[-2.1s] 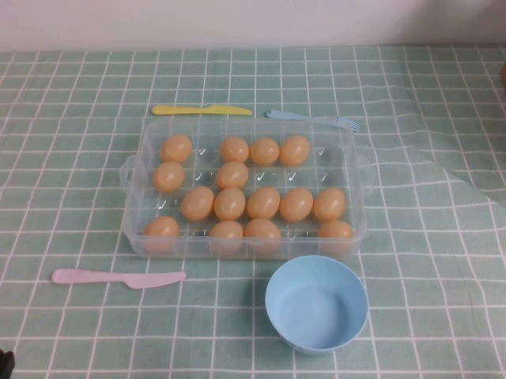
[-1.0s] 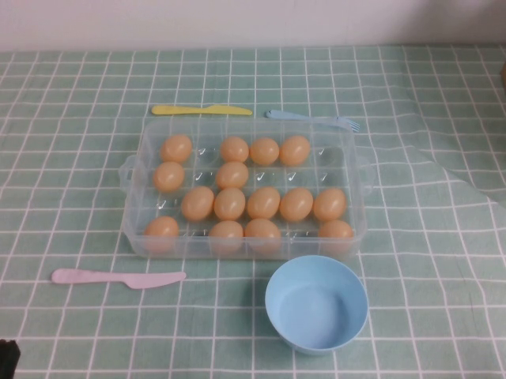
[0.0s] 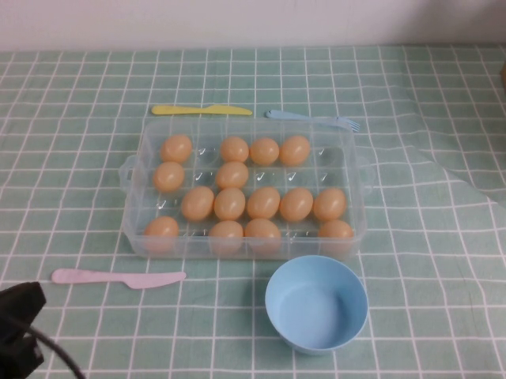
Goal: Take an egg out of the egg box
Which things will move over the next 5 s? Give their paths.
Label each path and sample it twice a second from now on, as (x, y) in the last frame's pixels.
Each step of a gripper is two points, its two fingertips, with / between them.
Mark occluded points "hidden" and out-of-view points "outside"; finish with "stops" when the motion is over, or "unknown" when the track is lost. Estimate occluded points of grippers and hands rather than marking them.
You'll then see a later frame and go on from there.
brown egg: (161, 235) (161, 235) (161, 235) (161, 235) (161, 235) (161, 235) (161, 235) (161, 235) (161, 235) (159, 229) (180, 199)
robot's left gripper: (32, 295)/(32, 295) (82, 236)/(82, 236) (161, 218)/(161, 218) (155, 209)/(177, 223) (152, 200)/(176, 214) (157, 216)/(181, 231) (152, 211)/(178, 228) (153, 218)/(178, 235) (153, 220)/(178, 237) (150, 224)/(172, 240) (166, 166)/(187, 181)

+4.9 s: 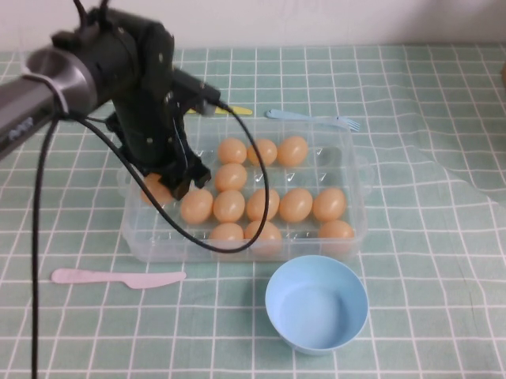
brown egg: (158, 189) (266, 241) (308, 278) (301, 290) (299, 291) (297, 284) stops
robot's left gripper: (158, 179)/(179, 193) (291, 212)/(310, 235) (314, 270)/(331, 294) (303, 278)/(318, 302) (298, 277)/(317, 309) (312, 222)/(333, 253) (259, 160)/(259, 160) (182, 218)/(183, 218) (179, 222)/(179, 222) (21, 201)/(22, 201) outside

